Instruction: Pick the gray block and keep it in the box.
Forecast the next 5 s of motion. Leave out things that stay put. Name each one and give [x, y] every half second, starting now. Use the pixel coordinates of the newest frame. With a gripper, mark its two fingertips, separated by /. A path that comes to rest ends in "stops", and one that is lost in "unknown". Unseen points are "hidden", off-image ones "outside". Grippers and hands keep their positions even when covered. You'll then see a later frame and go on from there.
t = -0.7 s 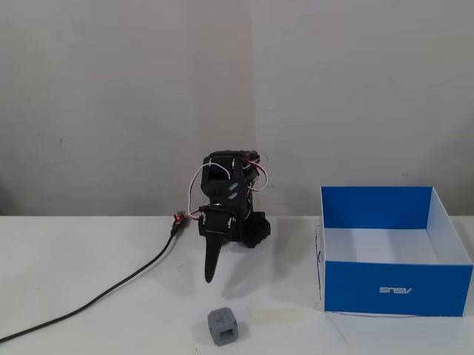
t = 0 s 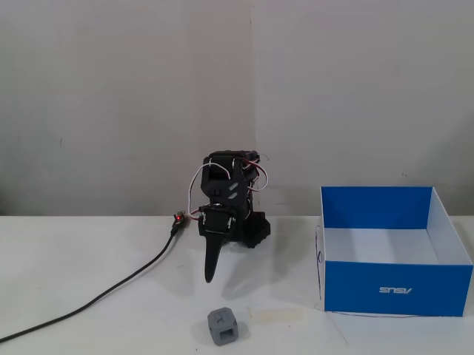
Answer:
gray block: [223, 326] [223, 326] [223, 326] [223, 326] [223, 326] [223, 326] [223, 326] [223, 326] [223, 326] [222, 326] [233, 302]
gripper: [212, 283]/[212, 283] [212, 283]/[212, 283] [215, 283]/[215, 283] [218, 283]/[218, 283] [218, 278]/[218, 278] [217, 285]/[219, 291] [224, 299]/[228, 311] [225, 311]/[229, 326] [225, 319]/[229, 335] [224, 324]/[227, 333] [233, 306]/[237, 312]

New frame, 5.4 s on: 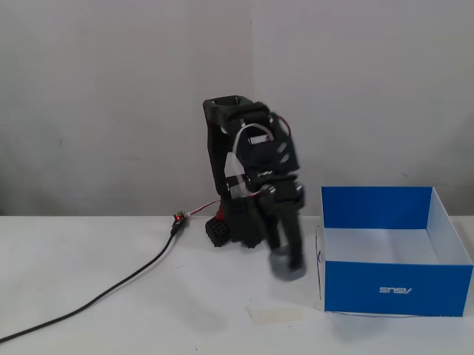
gray block: [287, 263] [355, 221] [389, 197] hidden hidden hidden hidden hidden hidden hidden hidden
gripper: [281, 271]/[290, 272] [358, 222]/[372, 218] [381, 204]/[396, 198] [381, 207]/[402, 200] [304, 242]/[304, 242] [215, 272]/[215, 272] [213, 279]/[213, 279] [218, 283]/[218, 283] stops

